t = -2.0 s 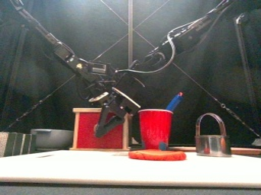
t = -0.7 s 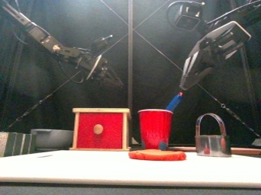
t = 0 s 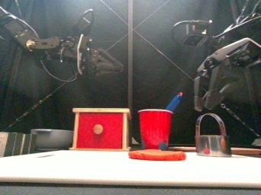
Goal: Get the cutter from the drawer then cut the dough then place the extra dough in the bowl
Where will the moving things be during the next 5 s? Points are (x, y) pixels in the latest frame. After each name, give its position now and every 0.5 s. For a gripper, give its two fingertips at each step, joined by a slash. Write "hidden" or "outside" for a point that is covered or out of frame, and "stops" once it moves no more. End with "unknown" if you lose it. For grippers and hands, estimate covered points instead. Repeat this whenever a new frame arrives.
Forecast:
metal dough cutter with handle: (213, 138) (212, 138) (196, 125) (164, 110) (158, 117) (153, 125) (156, 125) (159, 125) (156, 128) (155, 130) (155, 130)
robot's left gripper: (116, 64)/(118, 57) (116, 71)/(118, 65) (114, 77)/(115, 71) (112, 80)/(113, 75) (109, 84)/(111, 78) (108, 85)/(109, 80) (107, 85)/(109, 80) (107, 86)/(109, 81) (107, 91)/(109, 86) stops
robot's right gripper: (210, 100)/(195, 104) (214, 113)/(200, 115) (198, 99)/(194, 100) (164, 86)/(161, 88) (157, 98)/(153, 99) (154, 96)/(152, 98) (154, 99)/(152, 100) (158, 97)/(156, 99) (156, 100)/(154, 101) (155, 106)/(153, 106) (160, 108)/(151, 109)

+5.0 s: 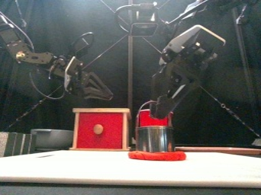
robot's left gripper: (108, 90)/(109, 85) (108, 88)/(109, 83) (114, 77)/(114, 68) (123, 88)/(124, 72) (133, 96)/(139, 80) (133, 107)/(143, 97) (134, 107)/(143, 97) (133, 106)/(142, 96) (134, 107)/(141, 100) (133, 112)/(137, 108) (129, 134)/(134, 132)
robot's right gripper: (160, 108)/(151, 109) (155, 74)/(148, 82) (172, 66)/(160, 78) (180, 80)/(169, 88) (187, 77)/(172, 86) (174, 96)/(161, 101) (177, 110)/(163, 113) (172, 106)/(160, 111) (172, 108)/(160, 112) (170, 113)/(163, 115) (172, 133)/(167, 133)

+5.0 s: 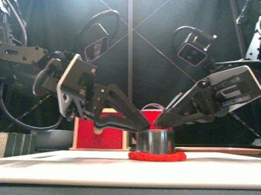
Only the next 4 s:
metal dough cutter with handle: (155, 133) (156, 137) (156, 137) (149, 131) (146, 128) (148, 130) (149, 132) stops
flat red dough: (157, 156) (157, 157) (157, 157) (148, 154) (144, 150) (147, 153) (150, 156) stops
robot's left gripper: (129, 134)/(134, 132) (126, 145)/(132, 144) (128, 140)/(133, 137) (148, 100)/(155, 90) (143, 61)/(149, 43) (114, 75)/(115, 60) (111, 116)/(114, 112) (114, 118)/(118, 116) (117, 112)/(117, 113)
robot's right gripper: (172, 133)/(167, 133) (177, 150)/(173, 150) (176, 149)/(172, 149) (170, 139)/(164, 140) (168, 134)/(157, 136) (167, 117)/(154, 123) (156, 110)/(145, 115) (157, 107)/(145, 113) (157, 111)/(144, 115)

